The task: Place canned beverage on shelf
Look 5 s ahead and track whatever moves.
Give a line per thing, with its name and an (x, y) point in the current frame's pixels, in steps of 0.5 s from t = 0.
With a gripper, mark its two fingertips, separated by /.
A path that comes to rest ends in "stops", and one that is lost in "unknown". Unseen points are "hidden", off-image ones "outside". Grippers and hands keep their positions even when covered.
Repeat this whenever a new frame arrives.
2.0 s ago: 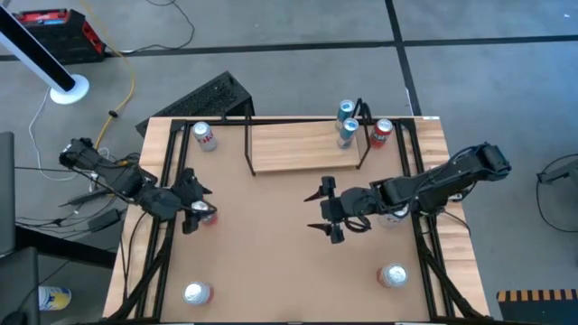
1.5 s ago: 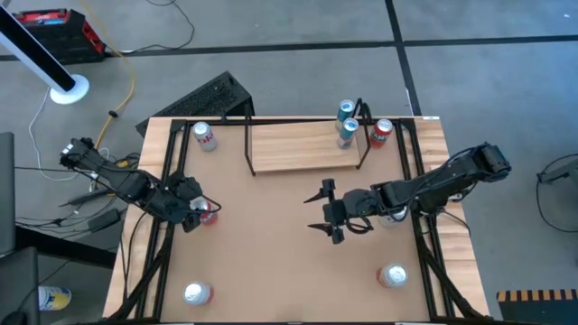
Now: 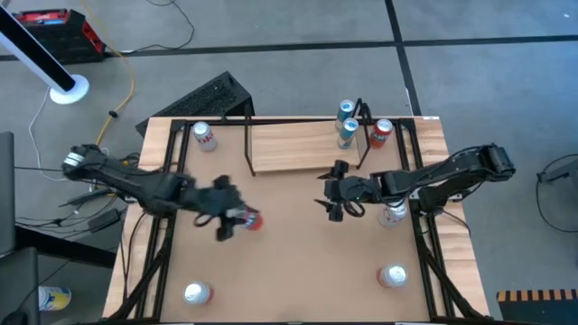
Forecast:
red soda can: (247, 218) (271, 186) (295, 155) (298, 148) (297, 148) (297, 148) (297, 148) (300, 143) (307, 131) (311, 125) (314, 122)
robot's left gripper: (247, 204)/(248, 218) (305, 156)/(301, 171) (307, 139)/(303, 151) (304, 133)/(301, 151) (279, 127)/(279, 149) (259, 159)/(258, 185) (251, 174)/(251, 200) (250, 173)/(250, 197) (248, 168)/(250, 192) stops
robot's right gripper: (314, 200)/(317, 179) (333, 193)/(340, 173) (334, 188)/(342, 169) (334, 185)/(341, 166) (315, 195)/(316, 179) (291, 180)/(291, 179) (287, 159)/(287, 159) (291, 147)/(291, 147) (298, 130)/(298, 130) (304, 123)/(304, 123) (298, 112)/(298, 112)

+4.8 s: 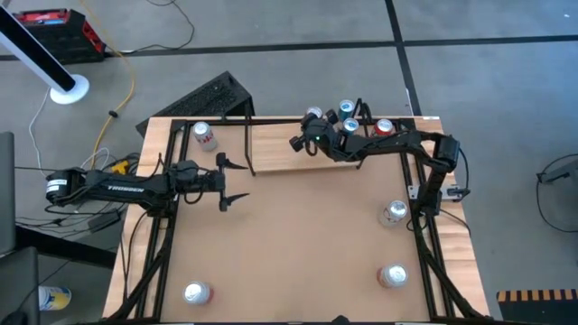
robot's right gripper: (302, 120)/(302, 120) (297, 105)/(297, 104) (297, 110)/(297, 110) (303, 113)/(303, 113) (303, 111)/(303, 110) (358, 89)/(359, 88) (383, 112)/(389, 110) (376, 121)/(393, 118) (373, 128)/(392, 124) stops

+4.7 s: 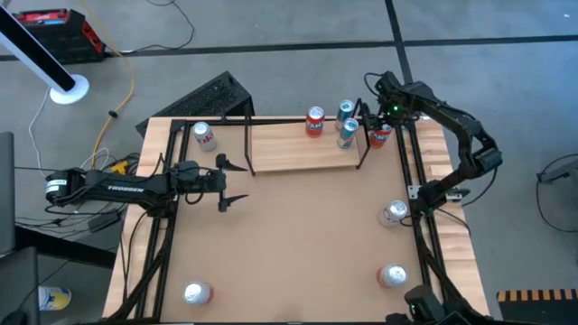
red soda can: (381, 134) (381, 131) (383, 116) (362, 139) (327, 190) (282, 245) (243, 259) (211, 270) (212, 269) (213, 269) (238, 265)
robot's left gripper: (248, 171)/(249, 194) (248, 171)/(249, 194) (248, 171)/(249, 194) (248, 170)/(249, 194) (248, 170)/(249, 194) (248, 171)/(249, 195) (233, 236)/(214, 250) (225, 252)/(224, 252) (203, 263)/(203, 263) (196, 269)/(196, 269) (227, 246)/(227, 246)
robot's right gripper: (375, 129)/(391, 126) (377, 128)/(390, 126) (382, 113)/(396, 111) (378, 105)/(390, 101) (341, 144)/(347, 136) (309, 220)/(311, 215) (296, 253)/(296, 251) (302, 251)/(302, 250) (298, 259)/(298, 259) (296, 265)/(295, 264) (301, 256)/(301, 255)

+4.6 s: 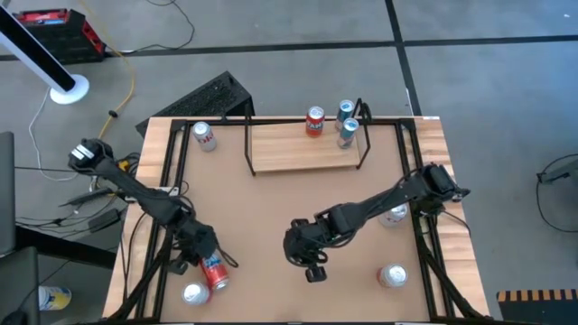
red soda can: (213, 269) (244, 263) (277, 259) (312, 250) (351, 214) (373, 186) (380, 174) (382, 168) stops
robot's left gripper: (198, 267)/(198, 267) (230, 242)/(230, 242) (226, 261)/(226, 261) (234, 245)/(234, 245) (236, 234)/(236, 234) (242, 233)/(242, 233) (240, 236)/(240, 236) (243, 223)/(243, 223) (245, 200)/(245, 200) (246, 191)/(245, 191) (243, 198)/(241, 203)
robot's right gripper: (295, 263)/(295, 262) (304, 256)/(304, 255) (303, 286)/(303, 285) (312, 281)/(312, 280) (322, 243)/(322, 243) (344, 199)/(345, 199) (355, 173)/(356, 172) (380, 137)/(380, 136) (395, 144)/(395, 144) (386, 159)/(389, 158) (382, 175)/(399, 169)

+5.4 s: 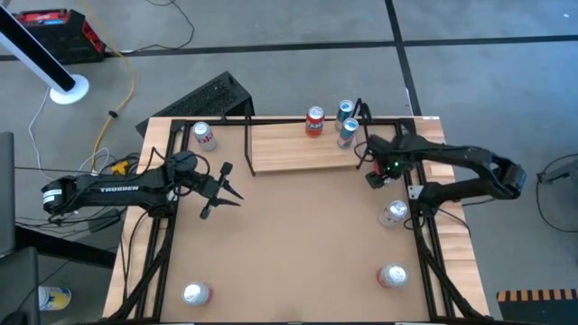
red soda can: (383, 166) (382, 165) (382, 164) (383, 165) (394, 171) (399, 170) (399, 165) (400, 159) (375, 143) (328, 143) (307, 147)
robot's right gripper: (377, 184)/(395, 175) (379, 177)/(398, 172) (381, 156)/(400, 159) (378, 154)/(398, 158) (381, 163)/(401, 164) (386, 175)/(406, 174) (386, 184)/(402, 179) (389, 170)/(406, 168) (369, 142)/(386, 136) (316, 160)/(330, 147) (297, 146)/(313, 139)

